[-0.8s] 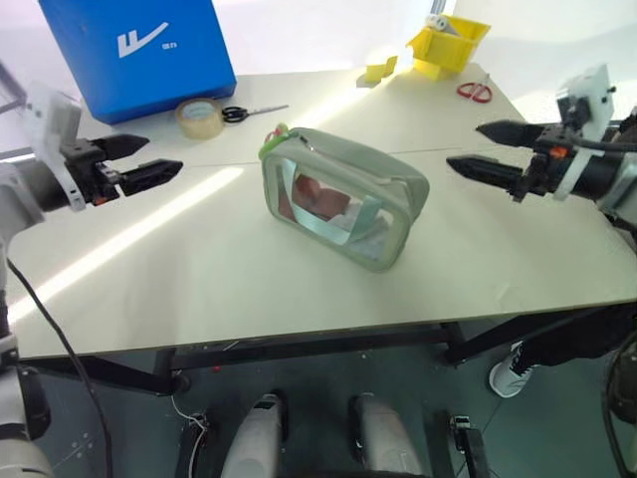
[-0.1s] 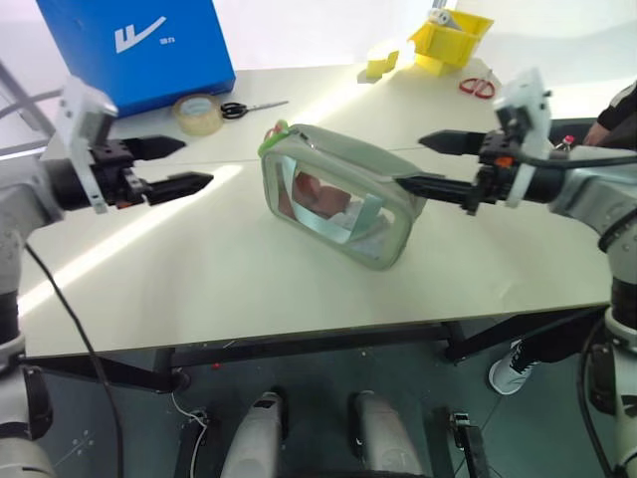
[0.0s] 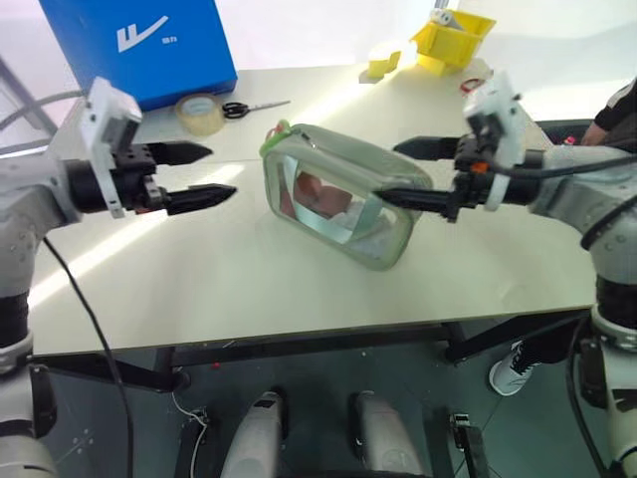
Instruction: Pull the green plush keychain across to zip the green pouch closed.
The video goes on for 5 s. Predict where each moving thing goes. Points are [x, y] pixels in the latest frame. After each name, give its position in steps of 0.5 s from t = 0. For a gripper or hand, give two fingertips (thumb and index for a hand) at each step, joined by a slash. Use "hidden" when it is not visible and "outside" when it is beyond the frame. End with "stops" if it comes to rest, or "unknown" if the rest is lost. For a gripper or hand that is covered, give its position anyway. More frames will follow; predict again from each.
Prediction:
green pouch with clear window: [345, 195] [341, 194] [291, 183] [288, 187] [284, 190] [281, 191] [283, 192] stops
green plush keychain: [275, 137] [271, 136] [219, 141] [212, 154] [204, 166] [199, 172] [201, 172] [203, 168] [201, 160] [202, 135] [234, 134]
left gripper: [213, 152]/[238, 189] [230, 151]/[254, 195] [160, 157]/[193, 193] [168, 161]/[200, 197] [176, 165]/[208, 201] [178, 164]/[209, 198] [166, 154]/[201, 182] [175, 160]/[208, 179] [192, 170]/[206, 178] [197, 148]/[199, 152] [220, 148]/[225, 154]
right gripper: [392, 148]/[372, 193] [374, 178]/[352, 211] [316, 176]/[310, 193] [316, 174]/[312, 192] [316, 172]/[315, 190] [319, 163]/[318, 194] [341, 170]/[338, 185] [349, 172]/[345, 180] stops
human hand: [583, 144]/[585, 151] [568, 149]/[571, 155] [556, 152]/[560, 160] [555, 150]/[559, 158] [554, 149]/[558, 156] [552, 147]/[556, 154] [554, 149]/[558, 156] [554, 150]/[558, 157] [553, 152]/[559, 161] stops

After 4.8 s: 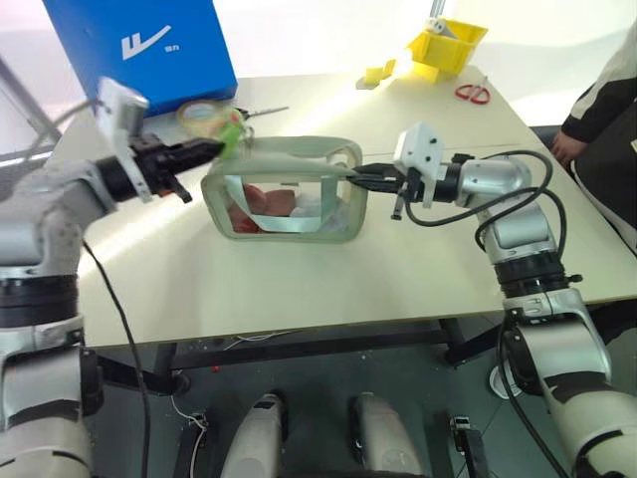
green pouch with clear window: [286, 189] [286, 189] [286, 188] [289, 189] [290, 194] [290, 198] [291, 200] [294, 199] [300, 198] [296, 199] [293, 199]
green plush keychain: [228, 132] [242, 135] [256, 138] [264, 138] [263, 143] [263, 149] [267, 139] [301, 123] [412, 158] [390, 192] [376, 213]
left gripper: [223, 143]/[225, 147] [216, 155]/[225, 164] [209, 166]/[225, 181] [210, 176]/[220, 184] [210, 186]/[217, 192] [211, 197]/[215, 201] [212, 200]/[215, 203] [215, 200]/[219, 204] [223, 200]/[227, 203] [219, 200]/[223, 204] [216, 200]/[219, 204]
right gripper: [350, 170]/[346, 178] [351, 170]/[347, 178] [351, 170]/[347, 178] [341, 165]/[334, 176] [316, 153]/[301, 171] [291, 140]/[268, 166] [281, 123]/[264, 146] [309, 115]/[306, 121] [419, 161]/[417, 173] [420, 168]/[403, 184] [428, 163]/[397, 182]

